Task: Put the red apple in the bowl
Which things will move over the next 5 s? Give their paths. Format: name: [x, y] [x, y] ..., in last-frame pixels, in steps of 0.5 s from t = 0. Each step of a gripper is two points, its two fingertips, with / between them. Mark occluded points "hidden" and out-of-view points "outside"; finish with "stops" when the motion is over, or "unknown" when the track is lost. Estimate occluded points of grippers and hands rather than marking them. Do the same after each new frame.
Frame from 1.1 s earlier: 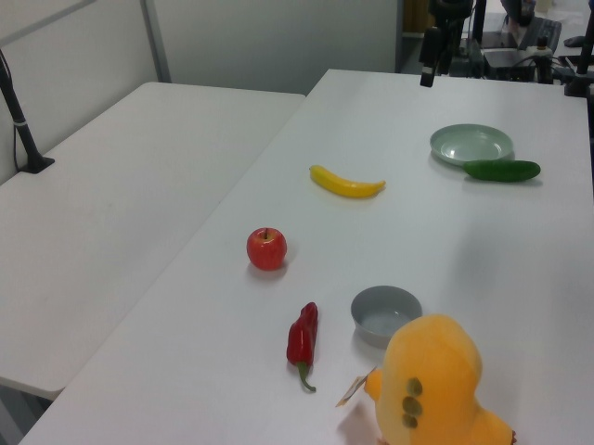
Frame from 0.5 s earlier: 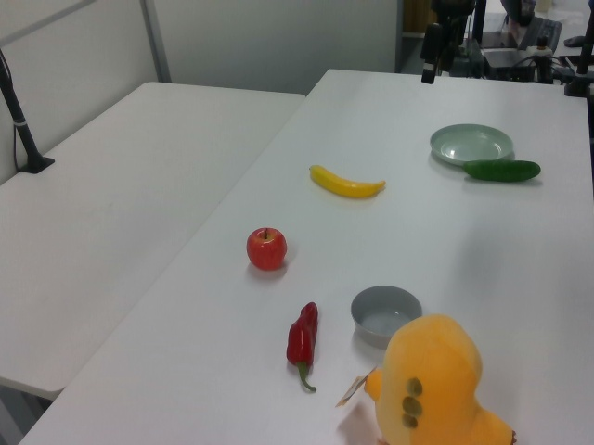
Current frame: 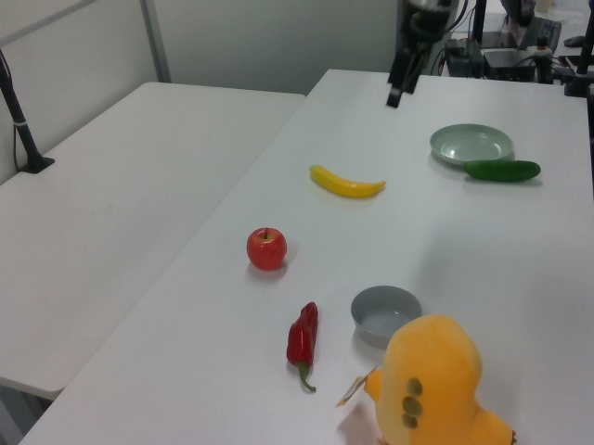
red apple: [266, 249] [266, 249] [266, 249] [266, 249] [266, 249] [266, 249] [266, 248] [266, 247] [264, 241] [281, 228] [348, 244]
gripper: [404, 96]/[389, 108] [344, 151]/[329, 166] [311, 175]/[298, 193] [299, 210]/[287, 231] [287, 210]/[274, 232] [276, 225]/[264, 247] [272, 225]/[260, 248] [269, 231]/[261, 251] [266, 226]/[258, 246] [276, 208]/[271, 228] [348, 223]/[352, 248]

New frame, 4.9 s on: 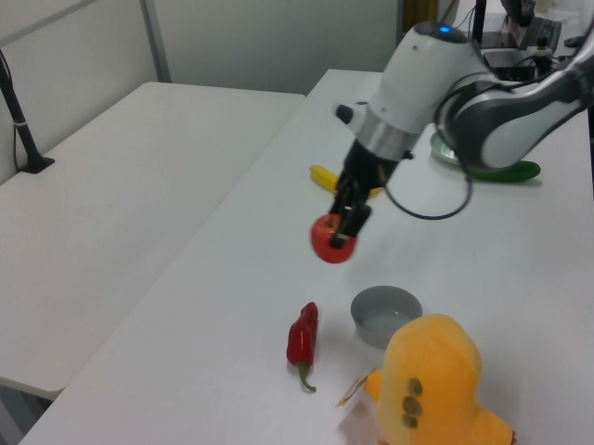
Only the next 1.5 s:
red apple: [333, 238] [382, 261] [387, 281] [384, 312]
gripper: [331, 220]/[332, 244] [378, 242]/[384, 269] [381, 255]/[389, 285] [399, 255]/[410, 291]

